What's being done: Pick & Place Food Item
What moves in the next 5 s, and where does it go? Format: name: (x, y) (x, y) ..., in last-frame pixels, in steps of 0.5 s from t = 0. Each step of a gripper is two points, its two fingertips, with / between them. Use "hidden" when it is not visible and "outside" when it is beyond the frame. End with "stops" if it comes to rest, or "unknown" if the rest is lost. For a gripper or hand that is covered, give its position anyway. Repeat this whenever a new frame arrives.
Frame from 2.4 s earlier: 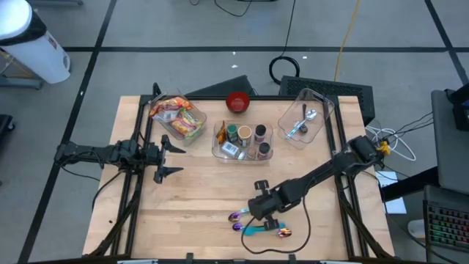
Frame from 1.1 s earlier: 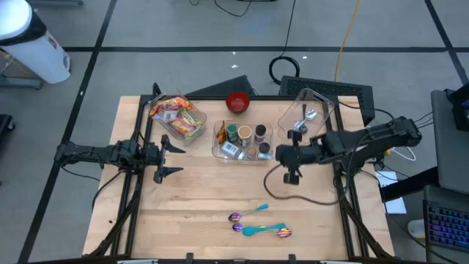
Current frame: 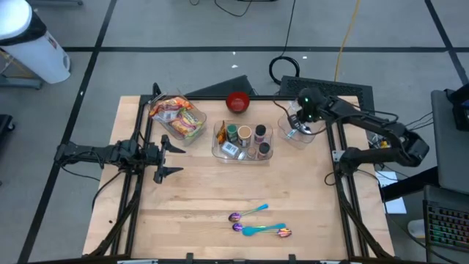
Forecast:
silver utensil: (298, 110) (299, 111) (301, 113) (304, 116) stops
robot's right gripper: (297, 113)/(297, 113) (305, 109)/(306, 109) (307, 110)/(307, 110) (306, 113)/(307, 113) (304, 113)/(308, 112) (298, 103)/(303, 101) (270, 141)/(271, 134) (267, 199)/(264, 192) (255, 216)/(251, 204) (248, 218)/(244, 208) (251, 213)/(249, 207)

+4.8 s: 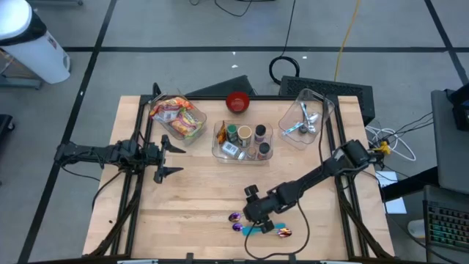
iridescent spoon with blue handle: (247, 213) (248, 212) (248, 210) (252, 203) (259, 196) (271, 189) (279, 169) (284, 132) (295, 112) (305, 113) (307, 118)
robot's right gripper: (249, 217)/(246, 209) (253, 207)/(252, 206) (252, 205)/(252, 205) (250, 203)/(250, 203) (261, 197)/(261, 197) (272, 190)/(272, 190) (280, 170)/(280, 170) (285, 134)/(285, 134) (293, 112)/(293, 112) (306, 113)/(306, 113) (308, 117)/(308, 117)

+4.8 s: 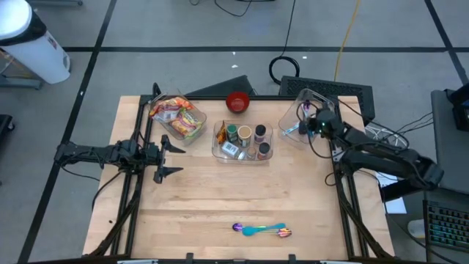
robot's right gripper: (308, 117)/(308, 116) (307, 117)/(308, 116) (296, 114)/(299, 113) (284, 133)/(283, 130) (293, 187)/(289, 182) (286, 209)/(283, 202) (263, 235)/(261, 224) (259, 234)/(257, 224) (259, 232)/(258, 223) (258, 228)/(258, 226) (258, 228)/(258, 226)

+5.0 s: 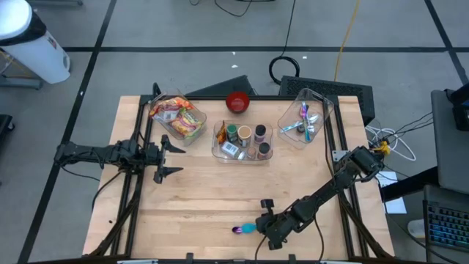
teal plastic spoon: (260, 227) (260, 227) (261, 228) (262, 227) (265, 224) (278, 214) (276, 184) (284, 158) (295, 134) (306, 111) (304, 120)
iridescent purple spoon: (248, 228) (248, 228) (248, 236) (248, 242) stops
robot's right gripper: (258, 228)/(258, 226) (258, 228)/(258, 226) (259, 230)/(258, 228) (259, 229)/(259, 228) (261, 224)/(261, 223) (276, 215)/(275, 214) (268, 188)/(268, 187) (260, 153)/(260, 152) (284, 108)/(285, 107) (302, 107)/(303, 107) (303, 109)/(308, 110)

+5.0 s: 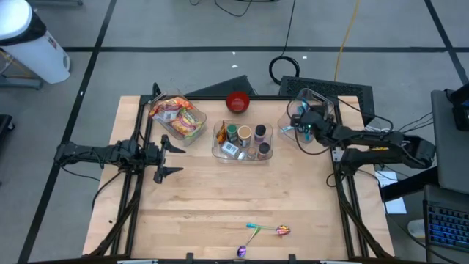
iridescent purple spoon: (248, 242) (248, 242) (248, 242) (248, 242) (248, 242) (247, 239) (247, 235) (245, 236) (249, 238) (263, 220) (278, 166)
robot's right gripper: (303, 109)/(308, 110) (280, 109)/(284, 106) (271, 192)/(267, 183) (258, 246)/(254, 236) (250, 246)/(247, 237) (248, 238)/(246, 235) (246, 236)/(246, 235) (244, 237)/(244, 237) (246, 238)/(246, 238) (262, 227)/(262, 227) (269, 163)/(269, 163)

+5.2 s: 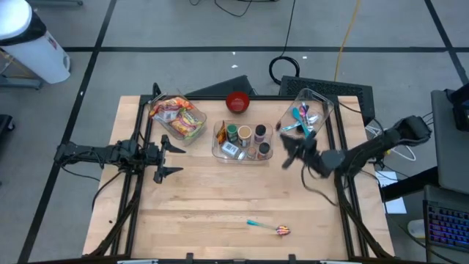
iridescent purple spoon: (284, 136) (305, 116) (301, 120) (296, 123) (293, 126) stops
iridescent spork: (270, 227) (270, 227) (270, 227) (270, 227) (270, 227) (270, 227) (269, 225) (267, 220) (265, 216) (270, 165) (299, 119)
robot's right gripper: (280, 136)/(280, 136) (304, 115)/(304, 115) (302, 115)/(307, 114) (276, 155)/(274, 147) (269, 219)/(267, 209) (271, 232)/(270, 223) (275, 227)/(274, 219) (277, 219)/(277, 219) (271, 217)/(271, 217) (274, 169)/(274, 169) (301, 122)/(301, 122)

